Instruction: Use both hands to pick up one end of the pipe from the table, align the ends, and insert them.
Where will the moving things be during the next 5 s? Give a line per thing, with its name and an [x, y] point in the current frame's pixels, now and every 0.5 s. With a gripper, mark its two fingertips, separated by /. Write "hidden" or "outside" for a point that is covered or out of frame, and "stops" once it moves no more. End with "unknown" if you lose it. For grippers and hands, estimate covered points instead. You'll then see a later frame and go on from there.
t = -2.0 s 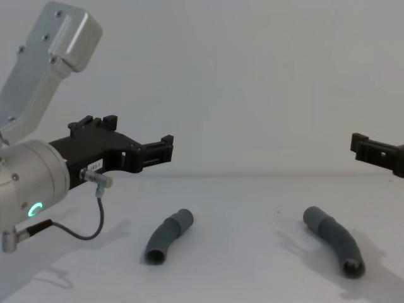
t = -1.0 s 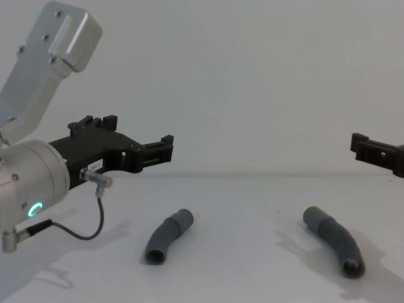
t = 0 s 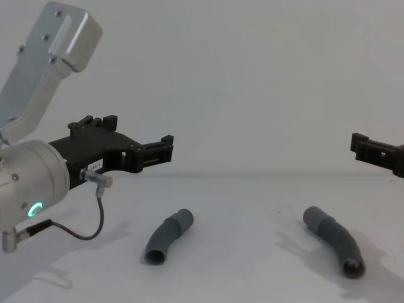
robot's left gripper: [116, 120]/[169, 141] [116, 120]/[169, 141] [117, 120]/[169, 141] [125, 129]/[174, 147] [132, 155]/[181, 170] [141, 173]/[189, 189] [142, 187]/[190, 202] [144, 202]/[191, 217] [146, 213]/[192, 229] [146, 217]/[192, 234] [152, 220]/[190, 234]

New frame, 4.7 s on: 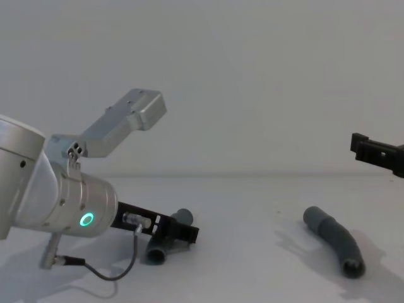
robot's left gripper: [147, 218]/[193, 234] [154, 221]/[188, 233] [155, 222]/[184, 233] [157, 223]/[182, 232] [159, 224]/[179, 231] stops
robot's right gripper: [354, 139]/outside [354, 139]/outside [354, 139]/outside [354, 139]/outside [354, 139]/outside [354, 139]/outside [349, 140]/outside [335, 153]/[388, 152] [315, 178]/[365, 172] [300, 202]/[347, 191] [300, 221]/[346, 209]

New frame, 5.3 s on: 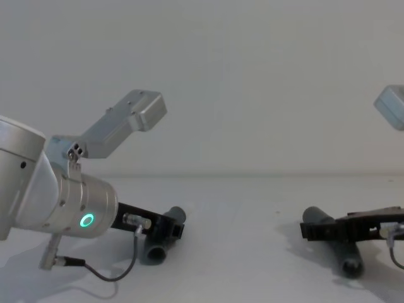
gray pipe with white connector: [165, 232] [165, 232] [165, 232] [165, 232] [165, 230] [171, 215] [192, 181] [205, 166] [203, 179] [208, 178] [213, 177]
gray corrugated pipe: [335, 239] [336, 239] [336, 238] [339, 237] [339, 237] [339, 237] [340, 236] [343, 230] [354, 215] [360, 204] [367, 193]
robot's left gripper: [161, 224]/[177, 230] [161, 224]/[177, 230] [161, 224]/[177, 230] [161, 224]/[177, 230] [161, 224]/[177, 230] [173, 207]/[188, 214] [197, 172]/[211, 182] [216, 156]/[226, 171] [217, 166]/[223, 184] [221, 170]/[226, 189] [233, 164]/[238, 184]
robot's right gripper: [303, 228]/[348, 216] [304, 232]/[348, 220] [311, 230]/[338, 222] [320, 228]/[332, 224] [320, 228]/[332, 224] [320, 228]/[332, 224] [321, 228]/[332, 224] [317, 223]/[327, 216] [327, 215]/[334, 204] [349, 201]/[353, 188] [345, 198]/[348, 183]

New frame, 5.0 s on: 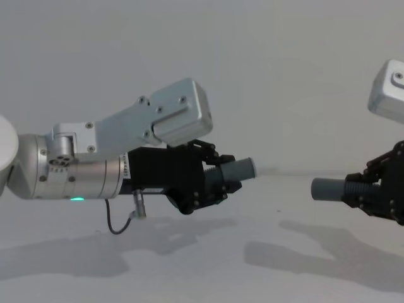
gray pipe with white connector: [213, 177] [209, 179] [205, 181] stops
gray corrugated pipe: [367, 193] [360, 188] [352, 183] [347, 182] [343, 181] [340, 175] [336, 172] [333, 170] [330, 168] [327, 166] [324, 165]
robot's left gripper: [233, 164]/[238, 184] [227, 173]/[231, 194] [223, 169]/[227, 190] [223, 166]/[227, 187] stops
robot's right gripper: [345, 198]/[348, 183] [341, 191]/[343, 176] [331, 188]/[332, 172] [324, 190]/[325, 173] [320, 188]/[320, 171] [312, 182]/[312, 165] [306, 179]/[306, 162] [304, 175]/[304, 158] [299, 174]/[298, 158] [296, 172]/[296, 156] [296, 168]/[296, 152]

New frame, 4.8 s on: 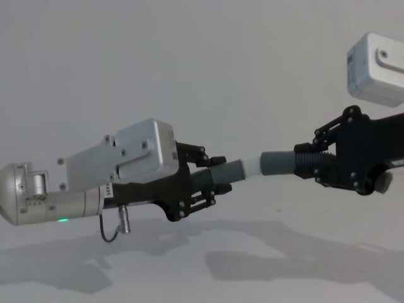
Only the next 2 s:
gray corrugated pipe: [326, 165] [322, 165] [320, 165] stops
robot's right gripper: [296, 170]/[296, 154] [293, 170]/[293, 154] [289, 173]/[288, 157] stops

